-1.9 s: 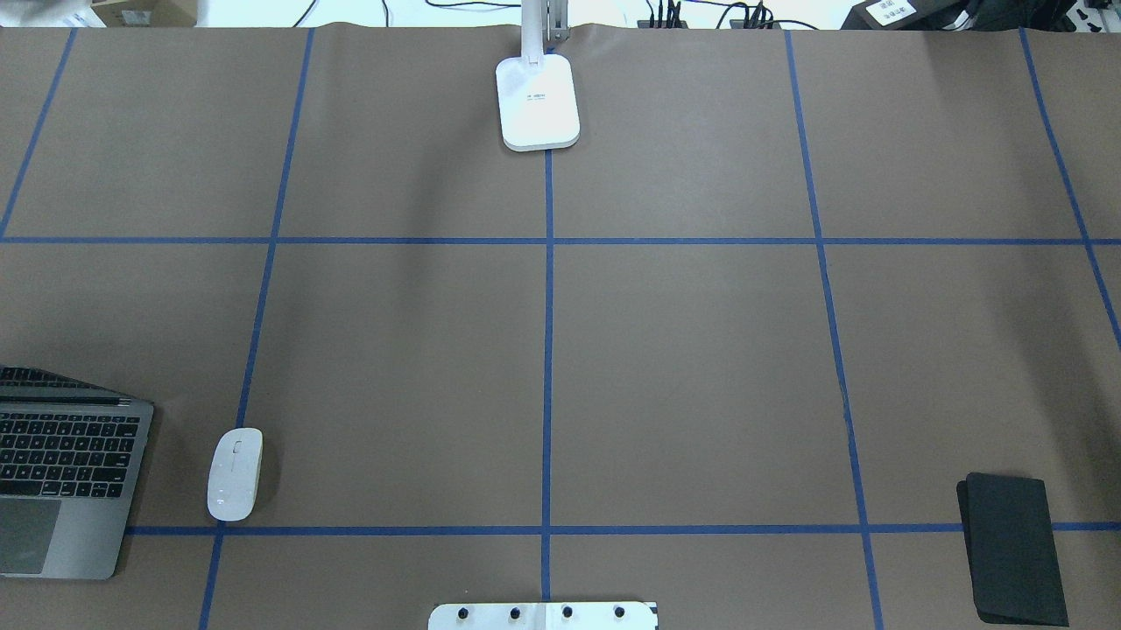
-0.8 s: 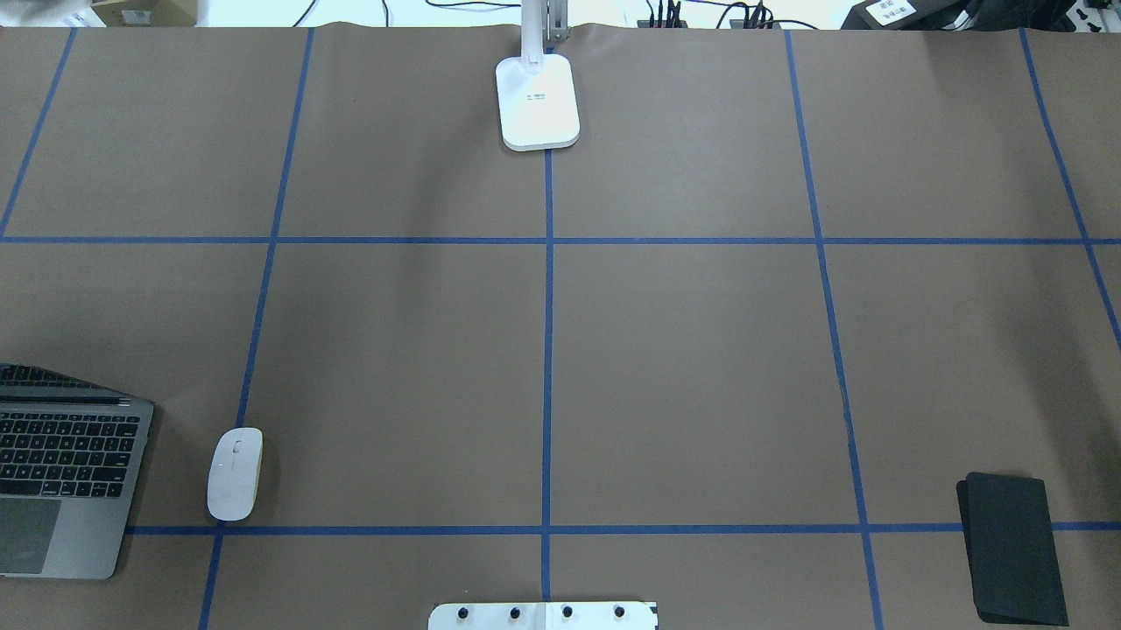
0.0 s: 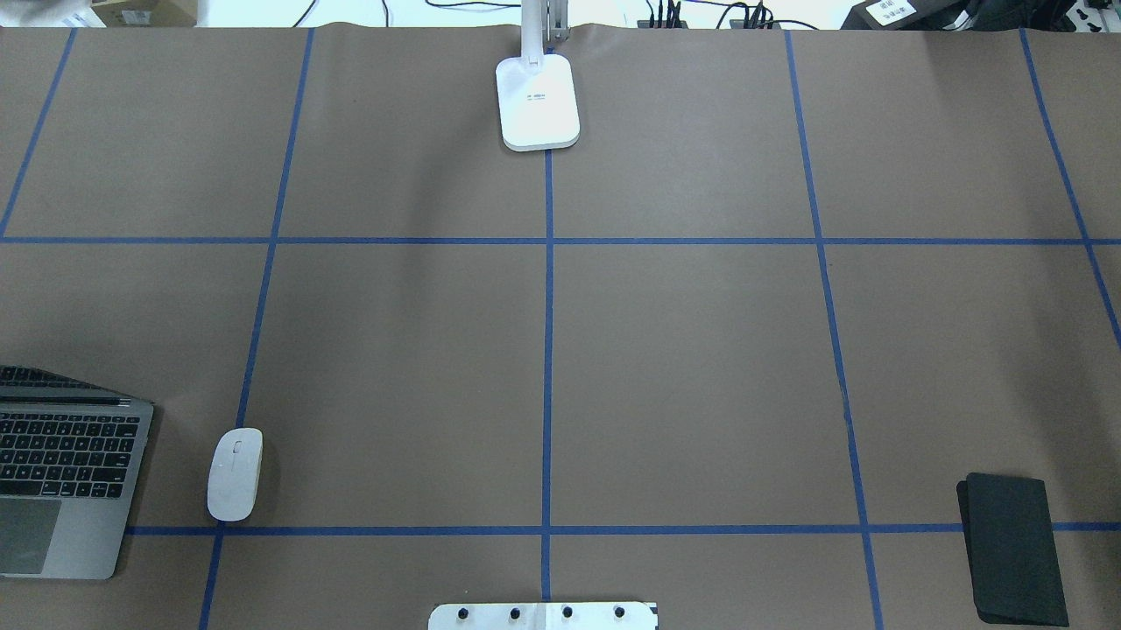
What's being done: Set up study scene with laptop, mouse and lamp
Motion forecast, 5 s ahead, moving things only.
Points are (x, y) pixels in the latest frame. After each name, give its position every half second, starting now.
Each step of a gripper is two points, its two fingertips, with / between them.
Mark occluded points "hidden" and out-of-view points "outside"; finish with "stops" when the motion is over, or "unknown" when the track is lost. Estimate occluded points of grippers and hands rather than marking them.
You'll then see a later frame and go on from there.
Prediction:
grey laptop: (25, 472) (25, 472) (25, 472) (25, 472) (25, 472) (25, 472) (32, 472) (40, 470) (49, 469) (71, 449) (116, 386)
robot's left gripper: outside outside outside outside outside outside outside outside outside outside (17, 278)/(20, 274)

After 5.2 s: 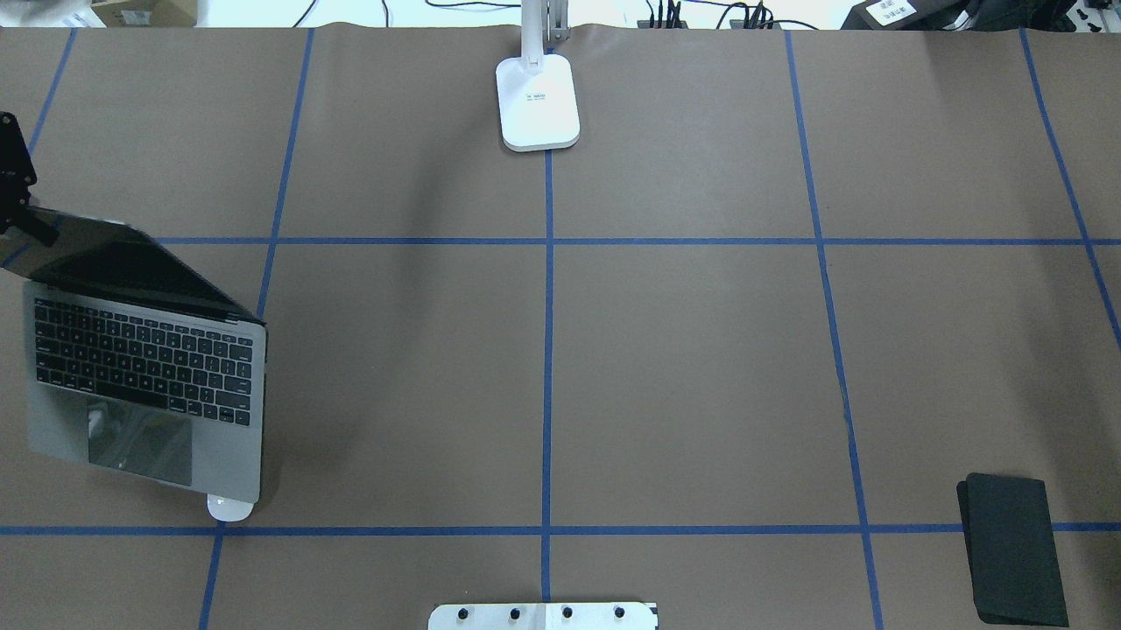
grey laptop: (135, 357) (209, 267) (316, 206) (364, 191) (398, 185) (432, 180) (430, 199) (420, 226) (423, 244) (446, 235) (455, 224)
robot's left gripper: (47, 242)/(50, 237) (143, 147)/(146, 143) (280, 93)/(282, 89) (379, 88)/(380, 84) (412, 81)/(413, 78) (426, 83)/(426, 80) (441, 105)/(442, 102) (407, 133)/(408, 130) (421, 163)/(422, 159) (447, 147)/(447, 144) (458, 131)/(457, 128)

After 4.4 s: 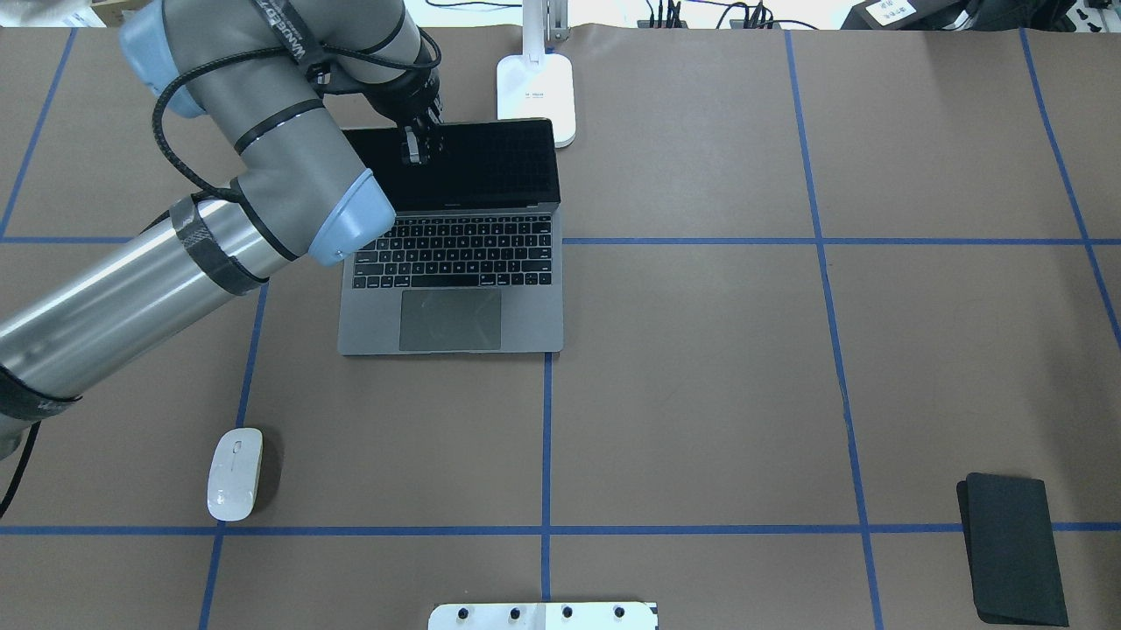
grey laptop: (443, 238) (453, 227) (462, 216) (469, 207) stops
robot's left gripper: (443, 152)/(443, 149) (455, 133)/(455, 130) (465, 128)/(465, 125) (472, 128)/(472, 124) (472, 125)/(472, 121) (462, 138)/(469, 88) (409, 157)/(428, 81) (302, 218)/(347, 147) (142, 281)/(213, 236) (21, 282)/(99, 257) outside/(51, 293)

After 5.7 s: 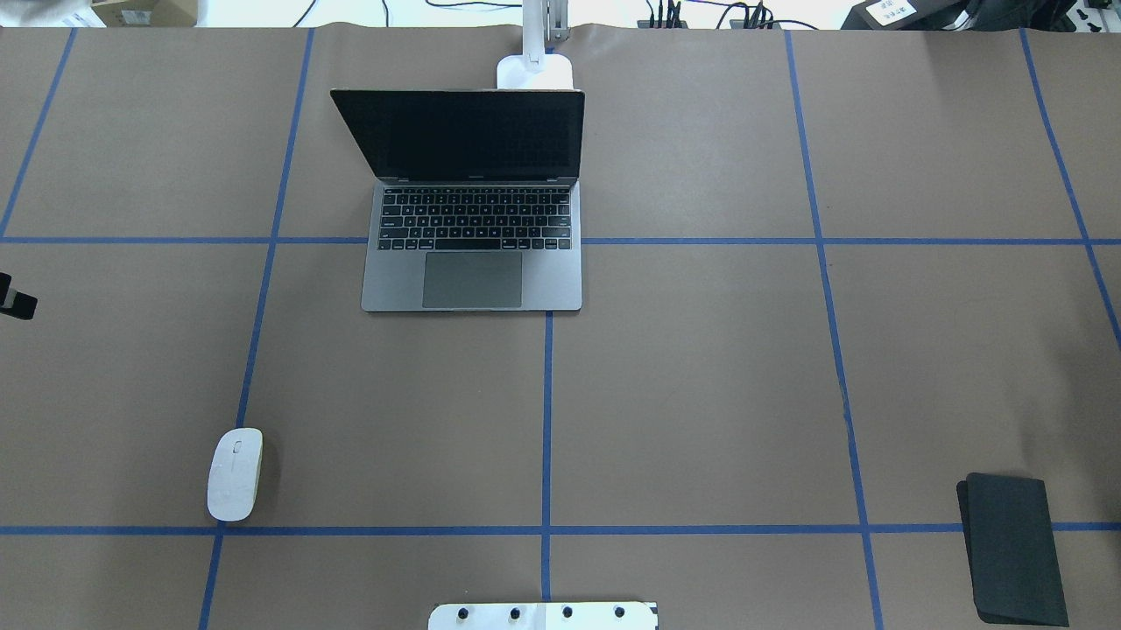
black mouse pad: (1012, 549) (1012, 549) (1012, 549) (1012, 549) (1012, 549) (1008, 550) (1000, 551) (985, 537) (947, 477) (892, 359) (835, 274)
robot's left gripper: outside/(30, 311) outside/(20, 316) outside/(1, 318) outside outside outside outside outside outside outside outside
robot's right gripper: outside (1110, 522)/outside (1059, 526)/(1097, 529) (1021, 534)/(1072, 533) (1013, 543)/(1068, 541) (1015, 549)/(1059, 547) (1026, 550)/(1040, 550) (1021, 545)/(1022, 545) (983, 490)/(984, 490) (915, 363)/(916, 363) (851, 267)/(852, 267)

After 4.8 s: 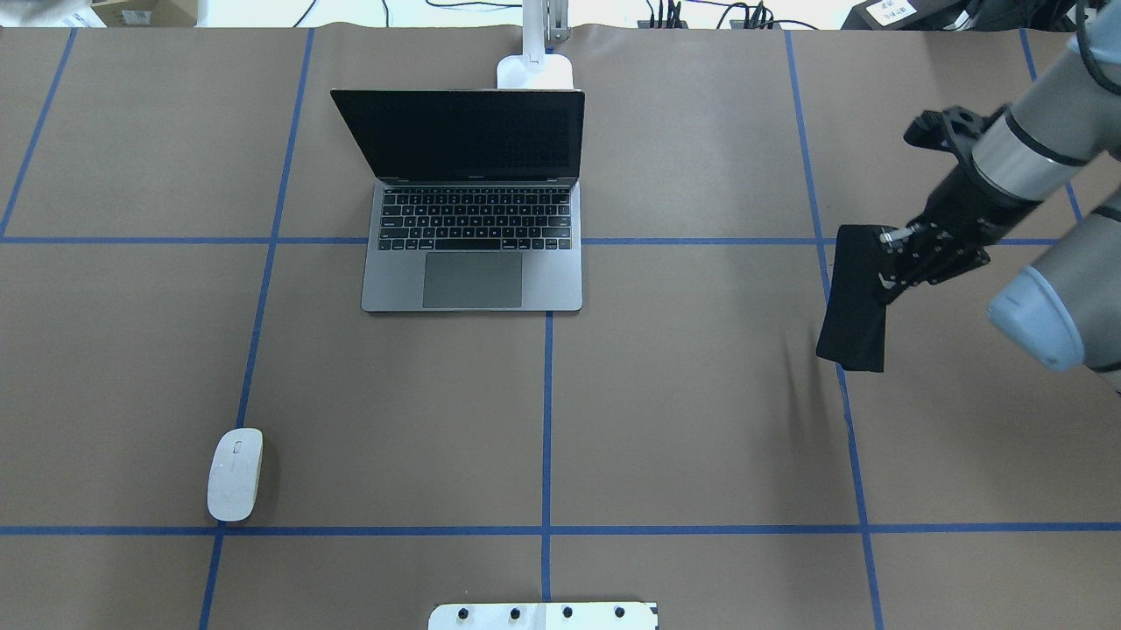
black mouse pad: (858, 297) (807, 246) (766, 237) (716, 245) (676, 240) (637, 251) (636, 280) stops
robot's left gripper: outside outside outside outside outside outside outside outside outside outside (29, 362)/(107, 344)
robot's right gripper: (876, 299)/(877, 299) (823, 247)/(825, 247) (775, 239)/(777, 238) (726, 241)/(727, 241) (686, 234)/(688, 234) (654, 228)/(669, 229) (642, 214)/(713, 216) (730, 227)/(805, 228) (814, 256)/(890, 256) (940, 275)/(1019, 264) (1052, 292)/outside

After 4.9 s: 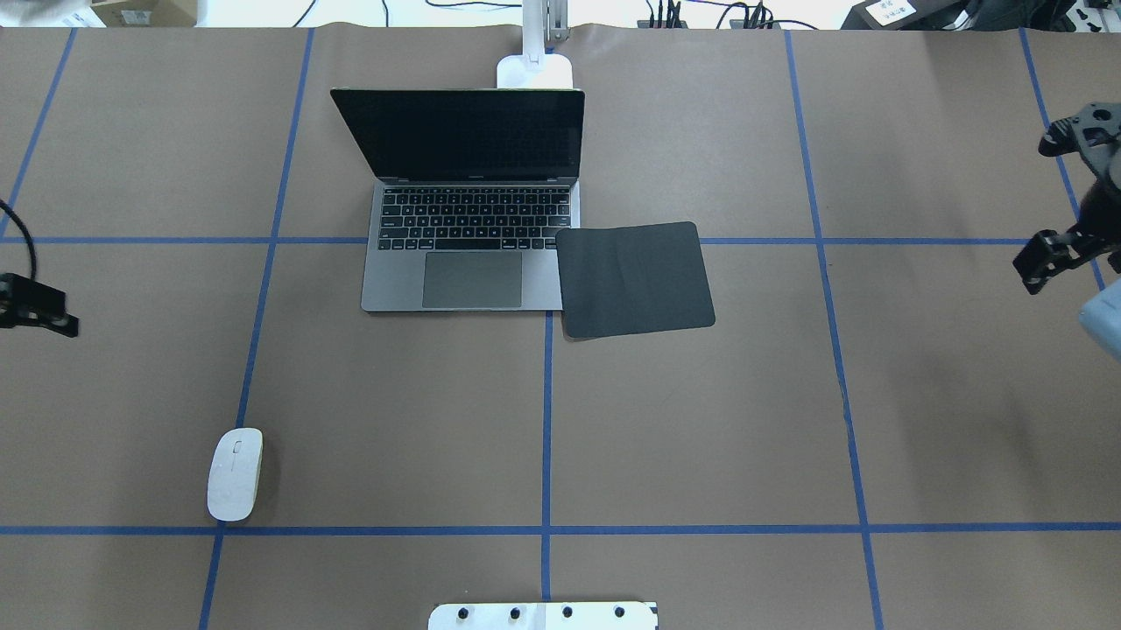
white computer mouse: (235, 474) (235, 474) (235, 474) (235, 474) (235, 474) (235, 474) (235, 474) (235, 474) (236, 474) (256, 461) (327, 413)
robot's left gripper: outside/(77, 332) (175, 416)/(247, 402) (209, 459)/(280, 451) (208, 473)/(279, 473) (183, 474)/(253, 480) (189, 472)/(260, 477) (196, 466)/(266, 470) (200, 466)/(268, 470) (215, 469)/(260, 471) (225, 465)/(269, 468) (304, 406)/(352, 407)
robot's right gripper: (1033, 287)/(1112, 267) (1114, 312)/outside outside outside outside outside outside outside outside outside outside

